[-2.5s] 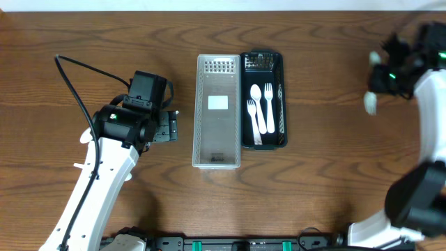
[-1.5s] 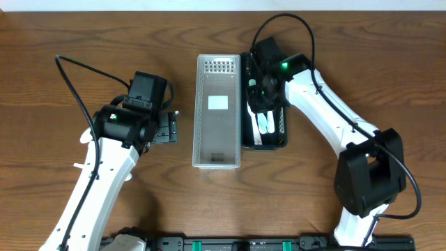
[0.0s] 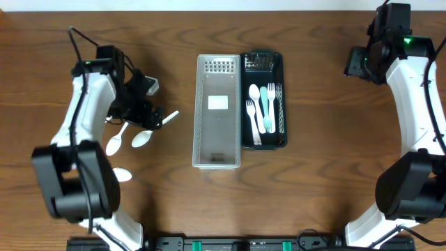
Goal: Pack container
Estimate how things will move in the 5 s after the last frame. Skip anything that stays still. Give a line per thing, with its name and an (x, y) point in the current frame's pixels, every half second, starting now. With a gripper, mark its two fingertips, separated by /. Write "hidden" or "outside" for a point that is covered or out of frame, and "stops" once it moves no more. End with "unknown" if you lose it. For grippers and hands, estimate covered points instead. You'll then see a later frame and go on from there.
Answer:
white plastic spoon: (153, 130) (153, 130) (153, 130) (153, 130) (153, 130) (151, 128) (163, 120) (201, 102) (225, 112) (220, 123) (220, 123)
robot's left gripper: (132, 116)/(159, 126) (132, 120)/(159, 129) (136, 119)/(163, 130) (136, 125)/(162, 136) (141, 126)/(158, 132) (147, 126)/(153, 129) (150, 129)/(151, 130) (188, 81)/(189, 81) (223, 111)/(227, 113) (180, 90)/(209, 103) (76, 100)/(114, 103)

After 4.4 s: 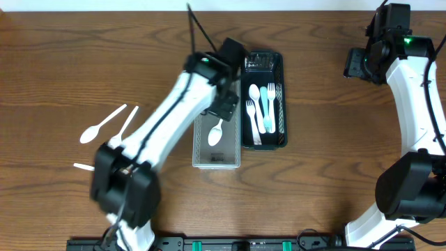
white plastic spoon: (121, 132) (121, 132) (121, 132) (121, 132) (121, 132) (121, 132) (124, 132) (172, 97) (224, 116) (225, 129) (225, 134)
robot's left gripper: (197, 98)/(222, 111) (75, 93)/(114, 94) (100, 123)/(131, 128) (108, 128)/(137, 133) (114, 129)/(132, 132) (121, 131)/(125, 132) (124, 134)/(125, 134) (173, 91)/(173, 92) (223, 114)/(224, 114) (203, 105)/(223, 116) (93, 81)/(129, 89)

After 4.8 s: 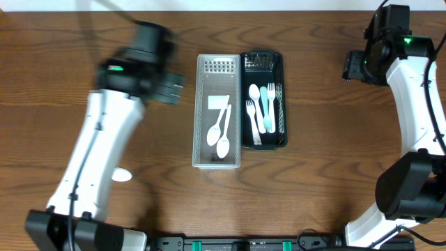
white plastic spoon: hidden hidden (101, 125) (101, 125) (101, 125) (102, 126) (102, 127) (146, 109) (214, 99) (229, 121) (229, 121)
robot's left gripper: (130, 76)/(165, 86) (67, 103)/(102, 109) (84, 112)/(111, 121) (87, 115)/(113, 124) (96, 120)/(108, 124) (99, 124)/(106, 126) (103, 125)/(104, 125) (128, 85)/(129, 85) (222, 94)/(223, 94) (221, 106)/(222, 106) (119, 86)/(155, 72)

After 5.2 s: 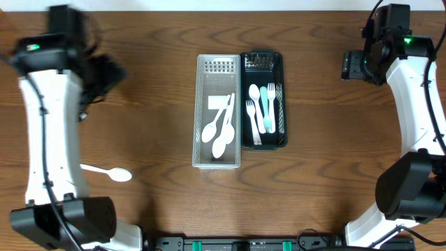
white plastic spoon: (105, 172) (105, 172) (105, 172) (105, 172) (106, 170) (107, 167) (107, 167) (109, 156) (144, 144) (179, 132) (214, 121)
robot's left gripper: (84, 111)/(111, 82) (91, 170)/(100, 138) (105, 182)/(113, 152) (103, 180)/(112, 150) (105, 174)/(110, 156) (108, 167)/(108, 164) (108, 166)/(108, 165) (111, 154)/(112, 153) (180, 101)/(181, 101) (217, 107)/(218, 107) (211, 108)/(221, 111)

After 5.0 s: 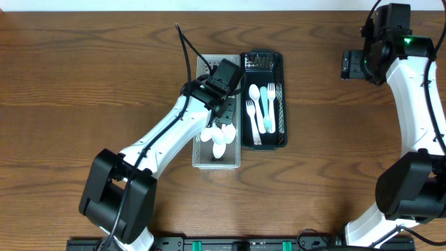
robot's left gripper: (211, 108)/(221, 111) (127, 68)/(166, 63) (99, 66)/(139, 59) (92, 121)/(132, 110) (115, 146)/(155, 146) (121, 150)/(159, 151) (125, 171)/(161, 172) (125, 176)/(162, 177) stops
robot's right gripper: (346, 69)/(377, 71) (329, 33)/(365, 34) (324, 35)/(362, 34) (349, 74)/(390, 78) (350, 145)/(392, 152) (349, 160)/(390, 167) (349, 160)/(390, 167) (344, 158)/(385, 163) (324, 140)/(363, 138) stops

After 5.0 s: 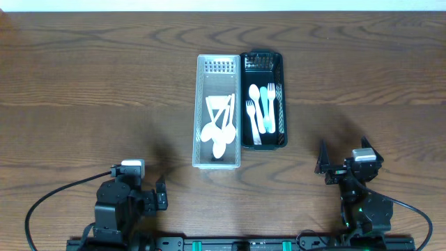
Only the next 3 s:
robot's left gripper: (126, 176)/(163, 177) (113, 169)/(152, 168) (112, 142)/(150, 140) stops

